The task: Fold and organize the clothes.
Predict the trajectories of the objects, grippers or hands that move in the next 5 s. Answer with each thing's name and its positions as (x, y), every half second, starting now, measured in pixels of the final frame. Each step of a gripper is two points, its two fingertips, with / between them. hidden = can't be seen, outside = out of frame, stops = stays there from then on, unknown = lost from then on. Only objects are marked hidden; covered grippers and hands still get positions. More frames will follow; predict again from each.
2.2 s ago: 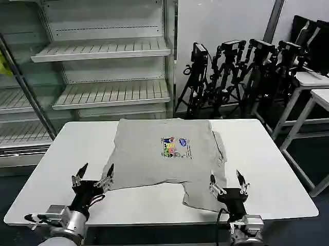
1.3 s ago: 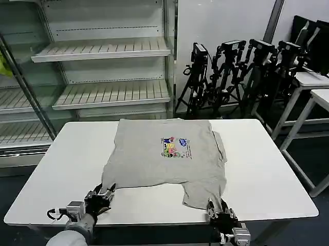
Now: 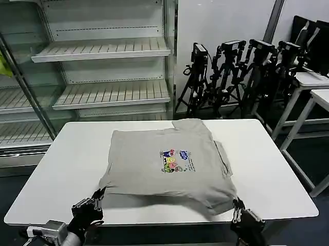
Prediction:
gray printed T-shirt: (172, 163) (170, 159) (168, 155) (168, 155) (168, 155) (168, 156) (169, 157) (171, 164) (174, 180) (174, 183) (174, 184)
robot's left gripper: (103, 187)/(104, 187) (109, 176)/(110, 176) (113, 164)/(114, 164) (106, 158)/(124, 161) (104, 164)/(122, 167) (114, 172)/(115, 172) (116, 174)/(116, 174) (116, 181)/(116, 182) (103, 201)/(122, 203) (101, 198)/(121, 201) (97, 181)/(117, 184)
robot's right gripper: (236, 188)/(236, 188) (231, 163)/(231, 163) (219, 149)/(219, 149) (205, 149)/(223, 146) (214, 158)/(232, 156) (222, 166)/(222, 166) (223, 168)/(223, 168) (231, 177)/(231, 177) (228, 196)/(248, 193) (234, 189)/(256, 187) (229, 163)/(250, 161)

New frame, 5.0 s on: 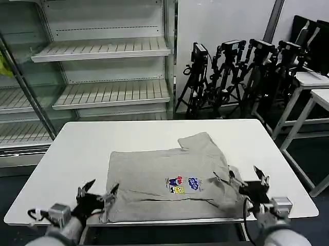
robot's left gripper: (97, 181)/(117, 184) (97, 152)/(115, 154) (102, 145)/(118, 146) (107, 148)/(120, 149) (117, 151)/(117, 151) (118, 154)/(118, 154) (117, 150)/(118, 150) (115, 144)/(116, 144) (115, 150)/(115, 150) (118, 159)/(119, 159) (119, 160)/(120, 160)
robot's right gripper: (229, 163)/(250, 161) (213, 137)/(230, 136) (208, 128)/(223, 127) (206, 130)/(220, 130) (210, 136)/(210, 136) (206, 137)/(206, 137) (209, 126)/(209, 126) (217, 123)/(217, 123) (227, 138)/(227, 138) (215, 139)/(231, 141) (206, 130)/(219, 131)

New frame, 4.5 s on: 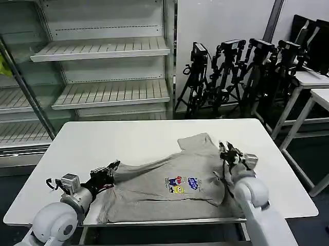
gray printed T-shirt: (175, 187) (175, 187) (175, 187) (175, 186) (175, 188) (175, 190) (175, 195) stops
robot's left gripper: (118, 159)/(119, 159) (119, 160)/(120, 160) (120, 160)/(120, 160) (120, 159)/(121, 159) (119, 158)/(119, 158) (116, 161)/(117, 161) (115, 172)/(117, 172) (103, 177)/(121, 179) (105, 184)/(124, 185) (114, 189)/(115, 189) (119, 190)/(119, 190)
robot's right gripper: (215, 139)/(231, 141) (206, 130)/(219, 131) (207, 134)/(207, 134) (207, 132)/(207, 132) (214, 125)/(214, 125) (230, 140)/(230, 140) (236, 165)/(237, 165) (236, 171)/(256, 172) (245, 174)/(266, 175) (247, 177)/(269, 178) (248, 177)/(270, 180)

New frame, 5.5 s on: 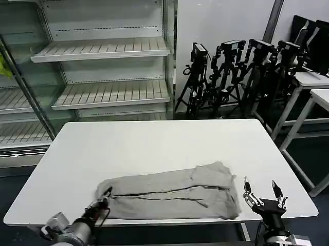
gray printed T-shirt: (170, 194) (158, 191) (149, 189) (155, 190) (161, 190) (166, 191) (166, 191) (166, 191) (161, 190) (153, 190) (146, 187)
robot's left gripper: (112, 187)/(112, 187) (75, 178)/(75, 177) (110, 164)/(110, 164) (155, 162)/(155, 161) (167, 169)/(176, 160) (148, 170)/(159, 163) (129, 182)/(141, 176) (135, 184)/(147, 177) (142, 178)/(143, 178) (141, 176)/(141, 175) (120, 173)/(121, 173)
robot's right gripper: (247, 176)/(270, 178) (247, 176)/(269, 179) (243, 179)/(266, 181) (239, 181)/(261, 182) (238, 180)/(260, 181) (238, 178)/(260, 179) (239, 178)/(261, 179) (242, 177)/(264, 179) stops

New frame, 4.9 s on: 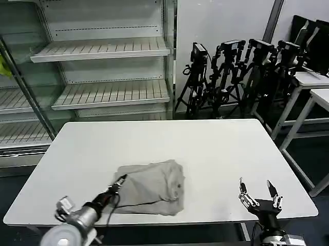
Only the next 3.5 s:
gray printed T-shirt: (147, 189) (142, 180) (136, 170) (148, 168) (170, 172) stops
robot's left gripper: (129, 174)/(130, 174) (74, 158)/(75, 157) (117, 152)/(117, 152) (171, 154)/(187, 153) (185, 148)/(203, 150) (146, 148)/(165, 150) (107, 158)/(129, 158) (96, 162)/(119, 162)
robot's right gripper: (243, 177)/(266, 179) (239, 174)/(261, 176) (232, 174)/(254, 175) (229, 174)/(251, 174) (230, 170)/(252, 170) (230, 167)/(252, 167) (228, 167)/(251, 165) (228, 166)/(251, 164)

